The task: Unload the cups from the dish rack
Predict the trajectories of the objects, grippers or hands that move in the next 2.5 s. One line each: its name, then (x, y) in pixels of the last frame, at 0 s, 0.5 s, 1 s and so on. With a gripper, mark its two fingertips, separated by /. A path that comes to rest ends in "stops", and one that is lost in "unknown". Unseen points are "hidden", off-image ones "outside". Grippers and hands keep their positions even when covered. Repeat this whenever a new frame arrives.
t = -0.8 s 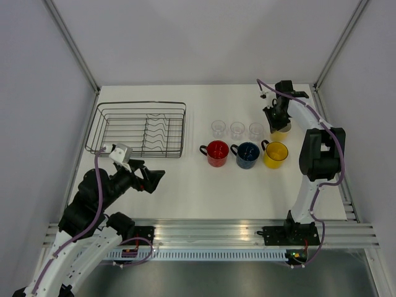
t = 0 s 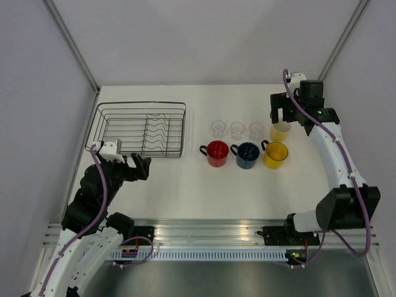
robot's left gripper: (127, 156)/(149, 157) (112, 156)/(135, 152) (99, 154)/(124, 152) (90, 167)/(117, 166) (91, 169)/(118, 169) (93, 169)/(120, 170)
robot's right gripper: (272, 115)/(293, 111) (281, 120)/(305, 120) (288, 143)/(315, 142) (299, 158)/(328, 156) (303, 161)/(332, 160) (298, 158)/(327, 157)

